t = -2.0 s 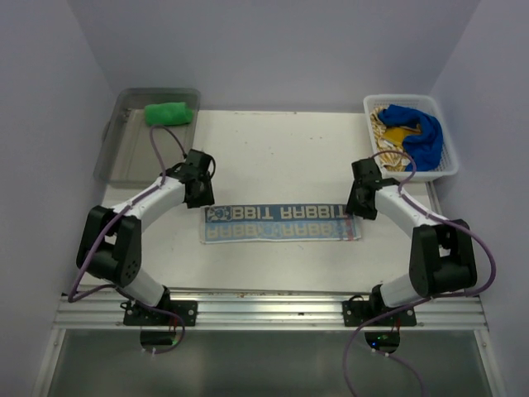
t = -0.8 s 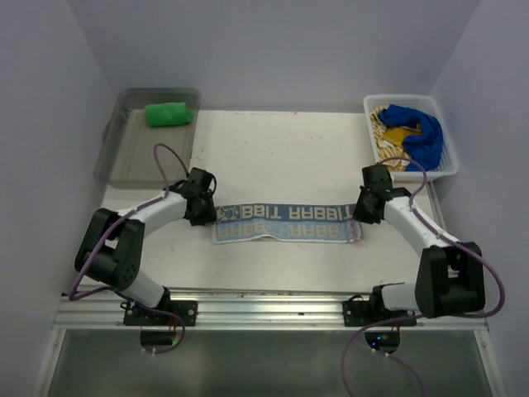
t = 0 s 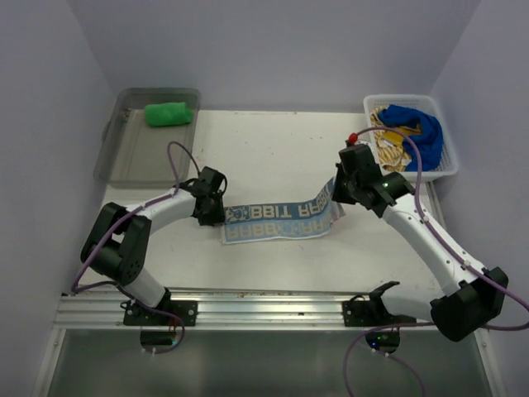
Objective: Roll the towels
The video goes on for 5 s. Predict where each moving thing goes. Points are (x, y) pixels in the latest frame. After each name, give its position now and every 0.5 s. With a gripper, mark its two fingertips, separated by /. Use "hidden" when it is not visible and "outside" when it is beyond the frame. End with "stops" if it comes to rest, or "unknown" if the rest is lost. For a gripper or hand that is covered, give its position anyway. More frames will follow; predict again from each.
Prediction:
blue and orange lettered towel: (284, 218) (276, 221) (268, 223) (263, 224) stops
robot's left gripper: (214, 224)/(222, 223) (216, 223)/(223, 222) (219, 222)/(226, 221) (220, 221)/(227, 220) (216, 224)/(224, 223) (200, 209)/(208, 207) (223, 210)/(229, 209) (225, 214)/(231, 213) (225, 206)/(230, 205) (223, 221)/(228, 220) (227, 225)/(233, 225)
robot's right gripper: (335, 194)/(335, 194) (271, 203)/(271, 203) (243, 213)/(243, 213) (232, 214)/(232, 214) (231, 215)/(232, 215) (233, 207)/(240, 206) (290, 201)/(291, 201) (292, 205)/(292, 205) (289, 216)/(289, 216) (295, 217)/(295, 217) (292, 203)/(293, 203)

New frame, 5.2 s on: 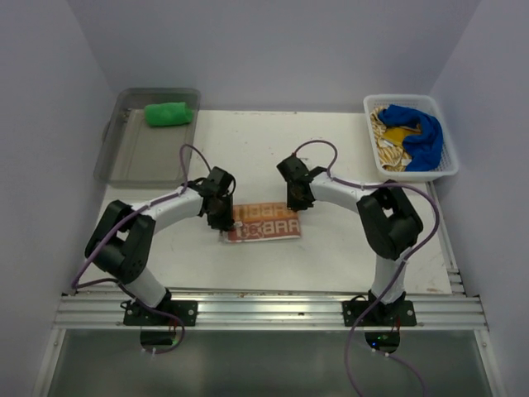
blue and orange lettered towel: (262, 222) (265, 223) (267, 221) (268, 221) (270, 222) (274, 227) (275, 228) stops
robot's left gripper: (228, 229)/(233, 228) (242, 201)/(247, 201) (244, 201)/(249, 200) (261, 230)/(265, 230) (258, 236)/(262, 236) (255, 228)/(259, 228) (258, 242)/(262, 242) (254, 247)/(257, 247) (241, 221)/(246, 221) (228, 225)/(234, 225) (228, 228)/(235, 227)
robot's right gripper: (296, 209)/(296, 209) (294, 251)/(294, 251) (294, 229)/(294, 229) (288, 226)/(288, 226) (290, 234)/(290, 234) (287, 250)/(287, 250) (288, 246)/(288, 246) (289, 257)/(289, 257) (281, 256)/(290, 253) (273, 264)/(284, 255) (275, 260)/(276, 259)

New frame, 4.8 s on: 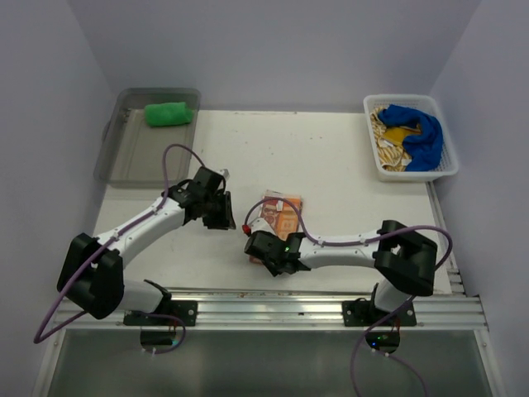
blue and orange lettered towel: (277, 230) (275, 231) (272, 232) (270, 232) (271, 232) (271, 232) (270, 232) (268, 233) (267, 236) stops
robot's left gripper: (229, 227)/(235, 227) (227, 228)/(239, 226) (229, 248)/(249, 245) (238, 253)/(253, 249) (245, 250)/(245, 250) (248, 252)/(248, 252) (249, 251)/(249, 251) (238, 238)/(251, 232) (231, 234)/(233, 233) (228, 239)/(228, 239) (236, 245)/(236, 245)
robot's right gripper: (274, 265)/(280, 259) (273, 261)/(273, 261) (267, 262)/(267, 262) (264, 261)/(264, 261) (262, 266)/(274, 254) (257, 273)/(265, 258) (261, 259)/(261, 259) (256, 256)/(256, 255) (250, 257)/(250, 256) stops

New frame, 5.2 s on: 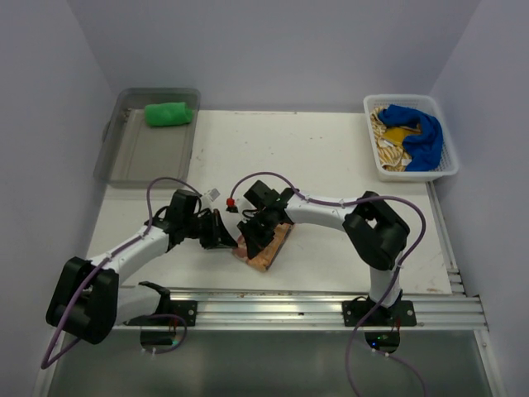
robot's left gripper: (237, 245)/(237, 245) (237, 245)/(237, 245) (238, 245)/(238, 245) (238, 241)/(238, 241) (238, 232)/(238, 232) (243, 236)/(243, 236) (244, 239)/(244, 239) (245, 236)/(245, 236) (242, 229)/(242, 229) (226, 217)/(233, 214) (226, 234)/(230, 233)
robot's right gripper: (251, 256)/(251, 256) (251, 256)/(251, 256) (257, 253)/(267, 243) (256, 258)/(258, 256) (266, 254)/(266, 253) (263, 252)/(264, 251) (258, 255)/(268, 243) (256, 262)/(263, 247) (256, 252)/(257, 250) (253, 259)/(254, 257) (253, 255)/(254, 254)

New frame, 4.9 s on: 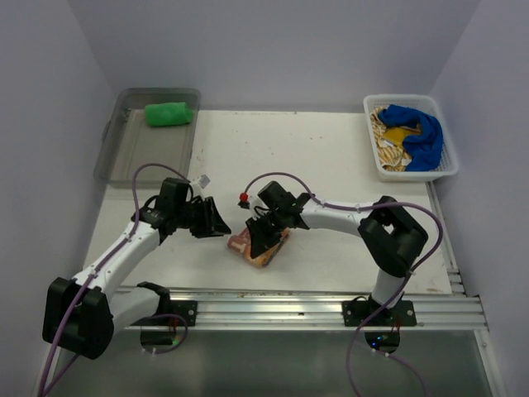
robot's left gripper: (224, 233)/(230, 231) (237, 235)/(237, 234) (243, 240)/(243, 240) (247, 238)/(247, 238) (250, 237)/(250, 237) (251, 237)/(251, 237) (251, 236)/(251, 236) (249, 225)/(253, 224) (230, 207)/(245, 203) (231, 232)/(248, 227) (245, 237)/(253, 235)
robot's right gripper: (252, 256)/(253, 255) (254, 254)/(256, 254) (255, 255)/(256, 254) (256, 250)/(264, 248) (261, 247)/(268, 241) (259, 254)/(264, 248) (258, 255)/(268, 244) (263, 249)/(264, 249) (263, 253)/(264, 253) stops

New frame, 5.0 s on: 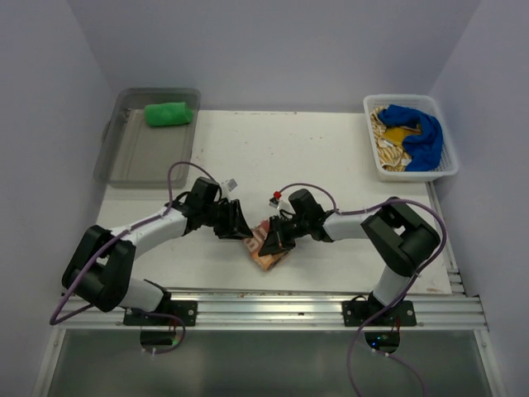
blue and orange lettered towel: (267, 244) (268, 243) (269, 243) (266, 240) (267, 238) (268, 239) (264, 242) (261, 245) (258, 245) stops
robot's left gripper: (245, 237)/(253, 235) (251, 235)/(254, 234) (251, 234)/(254, 233) (251, 234)/(254, 233) (244, 236)/(258, 232) (232, 219)/(250, 213) (231, 233)/(251, 226) (238, 239)/(253, 234) (243, 236)/(248, 234) stops
robot's right gripper: (260, 255)/(261, 255) (261, 253)/(266, 254) (267, 244)/(279, 239) (257, 260)/(267, 248) (267, 251)/(268, 251) (266, 247)/(267, 246) (259, 250)/(260, 250) (258, 250)/(259, 250) (259, 245)/(274, 239) (250, 259)/(264, 243) (252, 259)/(260, 248)

